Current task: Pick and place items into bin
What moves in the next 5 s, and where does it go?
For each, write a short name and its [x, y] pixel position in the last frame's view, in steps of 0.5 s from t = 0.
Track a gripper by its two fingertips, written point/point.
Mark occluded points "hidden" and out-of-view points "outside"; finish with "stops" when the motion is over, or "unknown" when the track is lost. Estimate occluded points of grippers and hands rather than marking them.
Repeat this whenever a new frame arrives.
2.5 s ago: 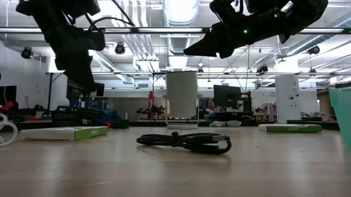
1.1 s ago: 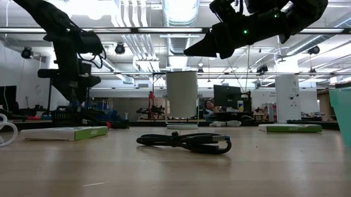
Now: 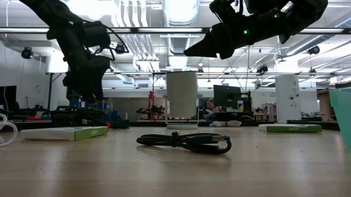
black cable bundle with red strap: [105, 123] [106, 123] [106, 123] [106, 123] [124, 111] [132, 95] [145, 70] [148, 59] [150, 58] [164, 49] [205, 39]
robot's left gripper: [93, 100]/[100, 97] [81, 112]/[89, 109] [83, 116]/[91, 112] [84, 116]/[86, 115] [102, 96]/[102, 96] [104, 81]/[104, 81] [113, 58]/[113, 58] [114, 49]/[114, 49] [115, 47]/[115, 47] [123, 46]/[118, 41] [131, 49]/[123, 41]
robot's right gripper: [184, 54]/[184, 54] [184, 54]/[184, 54] [184, 54]/[184, 54] [184, 54]/[184, 54] [183, 50]/[183, 50] [181, 52]/[181, 50] [172, 62]/[171, 50] [171, 62]/[170, 50] [175, 67]/[174, 61] [182, 64]/[182, 63] [230, 45]/[230, 45]

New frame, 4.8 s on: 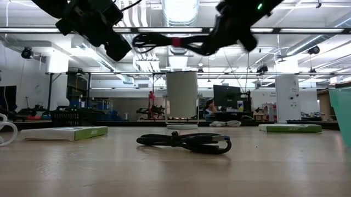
black cable bundle with red strap: [174, 43] [251, 33] [313, 30] hidden hidden hidden hidden hidden hidden hidden hidden
robot's left gripper: [129, 48]/[120, 39] [132, 49]/[123, 41] [132, 49]/[123, 41] [132, 50]/[124, 41] [133, 52]/[125, 44] [133, 52]/[125, 44] [133, 52]/[125, 44] [132, 52]/[125, 44] [130, 57]/[122, 49] stops
robot's right gripper: [203, 50]/[203, 50] [277, 23]/[277, 23] outside outside outside outside [267, 25]/[267, 25] [276, 78]/[275, 77] [277, 106]/[276, 106] [284, 124]/[282, 124] [281, 126]/[280, 126]

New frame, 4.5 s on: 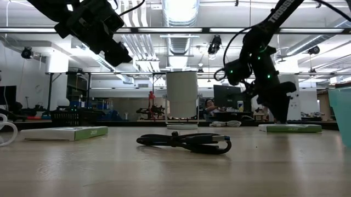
white and green Acer box: [290, 128] [289, 128] [292, 128] [274, 110] [223, 64] [192, 44] [180, 37] [181, 37] [167, 39] [148, 40] [126, 39]
robot's left gripper: [130, 58]/[122, 50] [130, 58]/[122, 50] [130, 58]/[122, 50] [130, 58]/[122, 50] [130, 57]/[123, 50] [145, 28]/[138, 23] [164, 39]/[164, 36] [171, 35]/[173, 32] [170, 32]/[170, 31] [137, 23]/[137, 21] [119, 21]/[119, 20]
robot's right gripper: [284, 124]/[282, 124] [281, 126]/[280, 126] [286, 125]/[286, 125] [272, 106]/[272, 106] [228, 65]/[228, 65] [203, 44]/[203, 44] [192, 40]/[192, 40] [193, 40]/[193, 40] [191, 36]/[191, 36] [193, 41]/[193, 41] [190, 40]/[190, 40]

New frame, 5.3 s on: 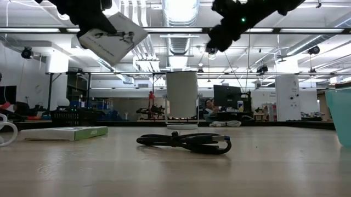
white and green Acer box: [113, 38] [103, 41] [62, 48] hidden hidden hidden hidden hidden hidden hidden hidden
robot's left gripper: [115, 33]/[115, 32] [106, 34]/[105, 32] [68, 43]/[68, 41] outside outside outside outside outside outside outside [26, 58]/[40, 50]
robot's right gripper: [208, 47]/[210, 46] [243, 67]/[249, 68] [215, 54]/[220, 57] [209, 52]/[212, 55] [209, 53]/[212, 56] [211, 58]/[213, 60] stops

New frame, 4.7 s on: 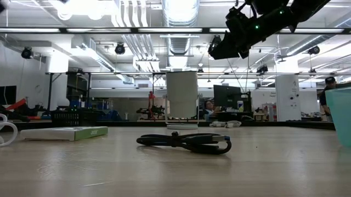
white and green Acer box: [65, 133] [65, 133] [65, 133] [65, 133] [70, 132] [78, 132] [74, 133] [74, 116] [57, 67] [34, 18] hidden
robot's left gripper: outside [56, 71]/[75, 65] [87, 100]/[108, 95] [82, 128]/[106, 126] [95, 122]/[119, 119] [99, 130]/[122, 126] [88, 140]/[99, 139] [76, 134]/[76, 134] [96, 22]/[96, 22] outside outside
robot's right gripper: [210, 56]/[212, 58] [211, 57]/[213, 59] [212, 59]/[214, 61] [215, 68]/[217, 69] stops

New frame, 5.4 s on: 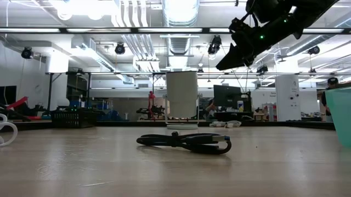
white and green Acer box: hidden hidden [19, 1] [51, 2] [79, 8] [103, 6] [115, 6] [118, 8] [122, 12] [126, 17] [129, 22]
robot's left gripper: outside outside outside outside outside outside outside outside outside outside [128, 14]/[131, 10]
robot's right gripper: [216, 69]/[217, 69] [216, 68]/[217, 69] [215, 68]/[217, 69] outside outside outside outside outside outside [153, 13]/[153, 14] [151, 11]/[151, 11]

